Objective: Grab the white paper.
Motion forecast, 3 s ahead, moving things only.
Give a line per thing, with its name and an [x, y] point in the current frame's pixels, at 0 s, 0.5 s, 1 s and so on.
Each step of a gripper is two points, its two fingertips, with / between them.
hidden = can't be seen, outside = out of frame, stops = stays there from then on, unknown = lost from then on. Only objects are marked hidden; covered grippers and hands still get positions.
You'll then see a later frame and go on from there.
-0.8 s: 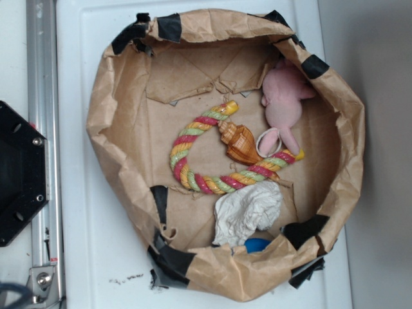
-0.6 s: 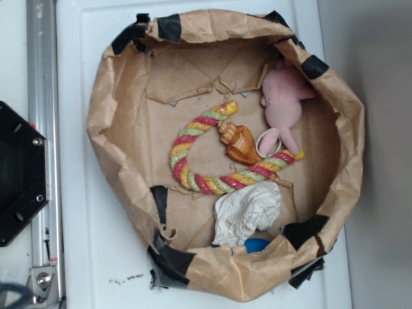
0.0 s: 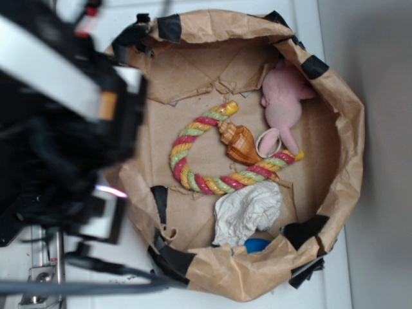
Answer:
crumpled white paper: [248, 212] [248, 212] [248, 212] [248, 214] [248, 217] [255, 188] [245, 131]
blue plastic bottle: [245, 250] [245, 250] [245, 250] [245, 251] [245, 254] [240, 238] [237, 220]
black robot gripper: [121, 149]/[72, 157] [259, 177]/[212, 169] [272, 199]/[220, 187] [272, 212]/[227, 201] [263, 220]/[232, 210] [266, 186]/[236, 178] [254, 126]/[223, 122]

